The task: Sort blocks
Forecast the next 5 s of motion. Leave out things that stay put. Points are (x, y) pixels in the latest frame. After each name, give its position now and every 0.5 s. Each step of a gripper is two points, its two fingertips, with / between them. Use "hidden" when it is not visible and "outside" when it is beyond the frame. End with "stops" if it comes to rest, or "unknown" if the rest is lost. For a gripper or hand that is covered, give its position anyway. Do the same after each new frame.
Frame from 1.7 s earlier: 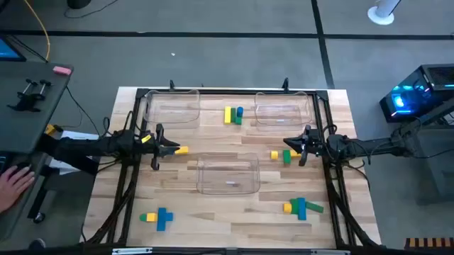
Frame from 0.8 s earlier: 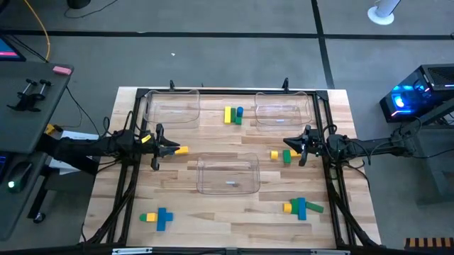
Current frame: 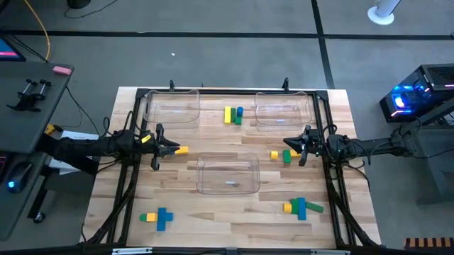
robot's right gripper: (283, 140)/(283, 140) (283, 140)/(283, 140) (283, 140)/(283, 140) (283, 140)/(283, 140) (283, 139)/(283, 139) (315, 100)/(315, 100) (303, 146)/(305, 142) (295, 160)/(298, 151) (298, 158)/(298, 148) (292, 159)/(291, 149) (296, 157)/(296, 152)

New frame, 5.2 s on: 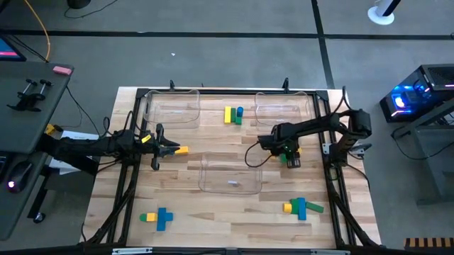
yellow rectangular block: (296, 151) hidden (284, 113) (283, 112) stops
yellow half-round block: (274, 154) (274, 154) (274, 154) (274, 154) (274, 154) (273, 155) (271, 156) (283, 166) (289, 172) stops
robot's right gripper: (294, 155)/(293, 150) (279, 127)/(281, 122) (278, 109)/(286, 102) (272, 145)/(283, 139) (266, 155)/(279, 154) (264, 157)/(276, 156) (264, 156)/(276, 156) (266, 154)/(276, 155) (263, 154)/(273, 153) (260, 138)/(268, 132) (270, 180)/(273, 171)

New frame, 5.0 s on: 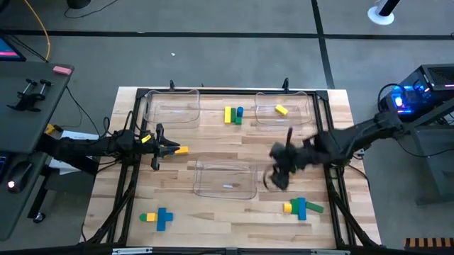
small yellow rounded block: (287, 208) hidden hidden hidden hidden hidden (281, 130) (277, 124) stops
robot's right gripper: (270, 180)/(273, 171) (285, 216)/(284, 203) (289, 214)/(287, 203) (288, 212)/(287, 201) (287, 209)/(287, 201) (288, 193)/(289, 185) (282, 117)/(288, 113) (270, 107)/(280, 103) (223, 109)/(233, 106) (221, 120)/(221, 119) (226, 118)/(226, 118)

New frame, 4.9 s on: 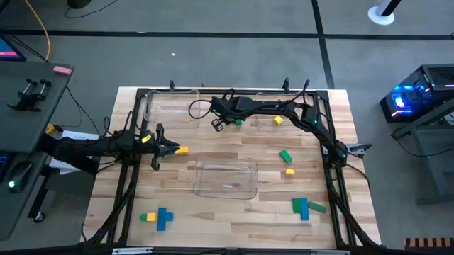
long yellow block: hidden hidden hidden (233, 147) (232, 147) (233, 144) (236, 128) (257, 106) (277, 103) (274, 111) (272, 113)
robot's right gripper: (226, 117)/(226, 117) (227, 122)/(227, 122) (234, 146)/(234, 146) (235, 141)/(235, 141) (229, 147)/(231, 144) (228, 148)/(233, 142) (230, 142)/(233, 138) (253, 103)/(257, 99) (274, 98)/(280, 93) (269, 101)/(275, 94) (291, 103)/(299, 97)

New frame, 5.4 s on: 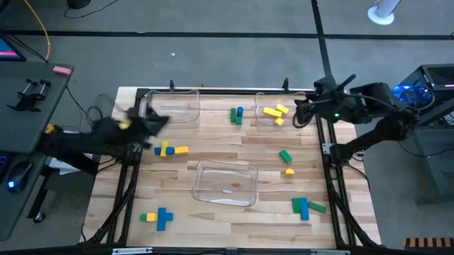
yellow oblong block: (182, 150) hidden hidden hidden (188, 143) (213, 131) (254, 110) (273, 115) (274, 126) stops
robot's left gripper: (175, 120)/(175, 121) (182, 140)/(182, 141) (181, 146)/(183, 154) (178, 144)/(179, 154) (180, 149)/(180, 152) (225, 121)/(226, 124) (267, 107)/(268, 110) (267, 92)/(272, 102) (216, 106)/(223, 117) (162, 141)/(173, 143) (160, 141)/(171, 141)

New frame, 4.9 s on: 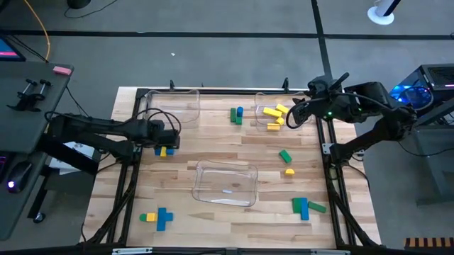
yellow rectangular block: (164, 149) (164, 149) (167, 146) (173, 140) (178, 135) hidden hidden hidden hidden hidden (265, 118)
robot's left gripper: (158, 142)/(170, 143) (158, 139)/(169, 140) (161, 142)/(171, 143) (163, 144)/(169, 145) (171, 136)/(173, 137) (211, 105)/(212, 105) (267, 110)/(268, 112) (276, 100)/(280, 106) (246, 118)/(248, 126) (219, 135)/(221, 142) (208, 122)/(210, 129)
robot's right gripper: (293, 100)/(303, 93) (288, 103)/(298, 96) (288, 103)/(298, 95) (288, 103)/(298, 95) (288, 103)/(298, 96) (288, 105)/(298, 98) (288, 101)/(299, 95) (289, 100)/(299, 94) (287, 131)/(293, 123) (292, 174)/(293, 165) (289, 176)/(290, 167)

